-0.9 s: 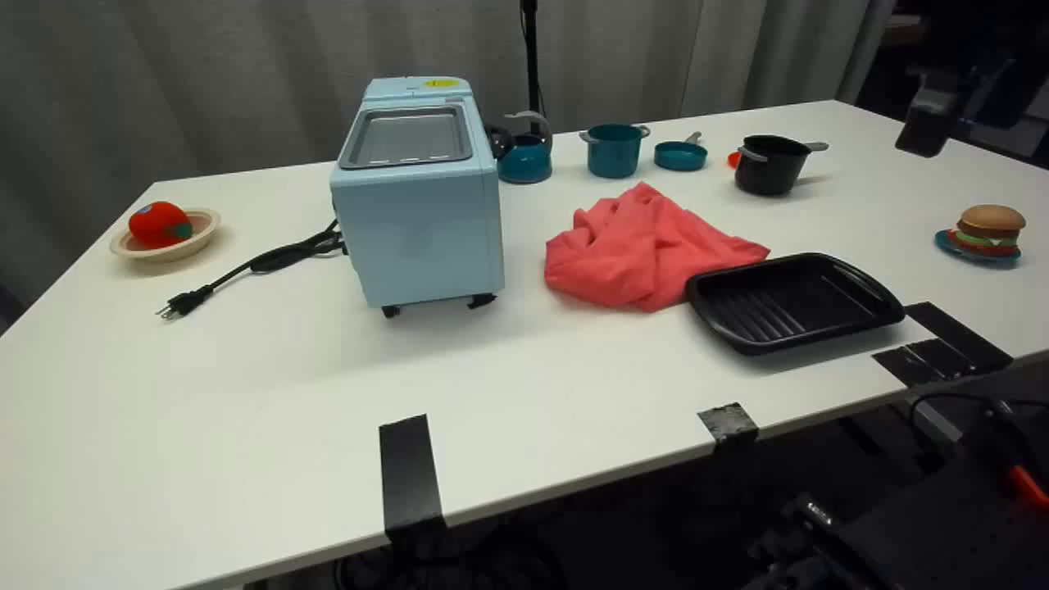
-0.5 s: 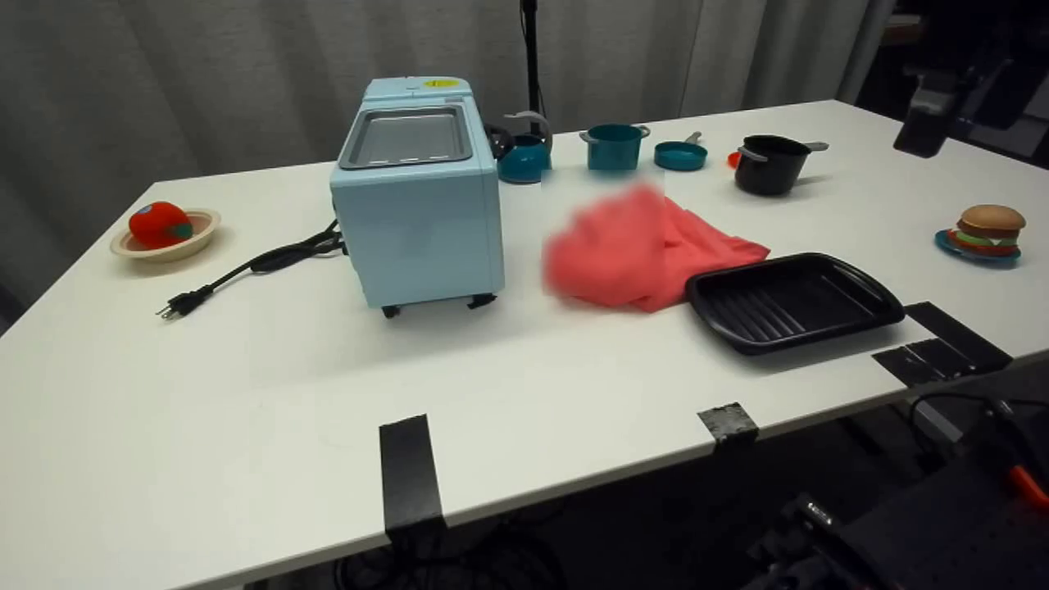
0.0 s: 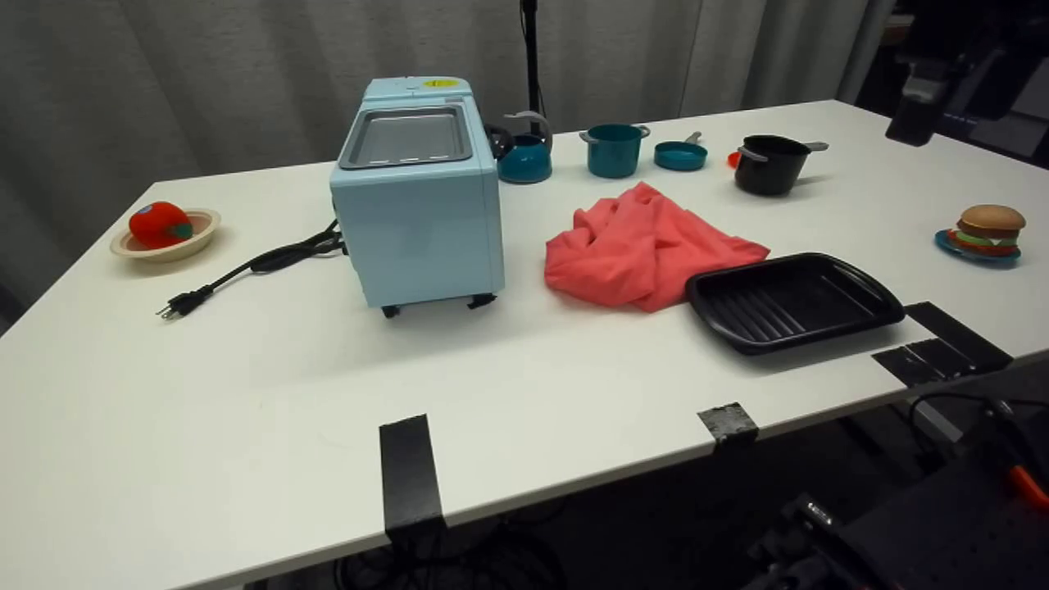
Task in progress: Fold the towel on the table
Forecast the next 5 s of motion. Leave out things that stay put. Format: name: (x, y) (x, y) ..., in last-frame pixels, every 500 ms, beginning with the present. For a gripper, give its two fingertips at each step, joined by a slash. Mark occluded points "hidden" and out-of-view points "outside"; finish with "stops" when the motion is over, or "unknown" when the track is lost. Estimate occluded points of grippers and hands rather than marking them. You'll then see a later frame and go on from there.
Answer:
red towel: (646, 249) (646, 249) (646, 249) (646, 249) (646, 249) (646, 249) (646, 249) (646, 249) (644, 250) (640, 245) (648, 226)
black robot gripper: (905, 141)/(985, 118) (801, 147)/(874, 129) (697, 153)/(762, 140) (655, 169)/(717, 156) (622, 187)/(682, 173) (590, 206)/(647, 191) (560, 253)/(612, 236) (550, 282)/(599, 264) (553, 274)/(583, 261) (559, 227)/(572, 223) (591, 163)/(604, 160)

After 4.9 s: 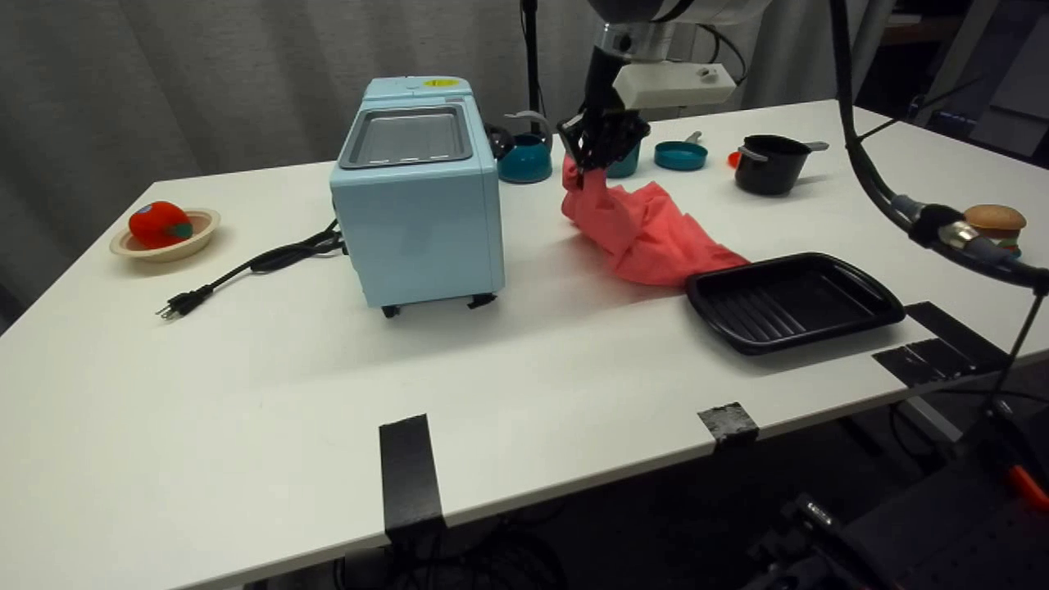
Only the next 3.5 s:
red towel: (647, 229) (654, 206) (661, 220) (674, 227) stops
black robot gripper: (584, 169)/(597, 166) (637, 124)/(650, 122) (664, 152)/(677, 151) (701, 189)/(714, 188) (705, 161)/(739, 157) (707, 129)/(762, 122) (713, 80)/(780, 71) (717, 54)/(787, 46)

